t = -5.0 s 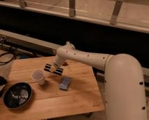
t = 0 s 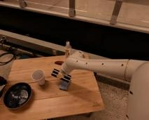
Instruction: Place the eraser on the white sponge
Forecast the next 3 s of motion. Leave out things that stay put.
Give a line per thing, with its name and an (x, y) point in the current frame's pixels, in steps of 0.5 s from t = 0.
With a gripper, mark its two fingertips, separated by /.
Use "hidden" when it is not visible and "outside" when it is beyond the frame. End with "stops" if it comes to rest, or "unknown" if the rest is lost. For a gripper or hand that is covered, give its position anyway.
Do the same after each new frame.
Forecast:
robot's right gripper: (59, 75)/(59, 74) (57, 75)/(58, 74) (57, 76)/(58, 75) (61, 77)/(62, 77) (59, 79)/(62, 75) (58, 80)/(61, 74) (60, 83)/(65, 75)

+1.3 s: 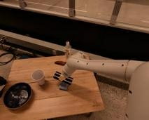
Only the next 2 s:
robot's right gripper: (60, 77)/(61, 76) (60, 78)/(61, 76) (59, 81)/(63, 74) (59, 80)/(62, 75) (61, 86)/(67, 75)

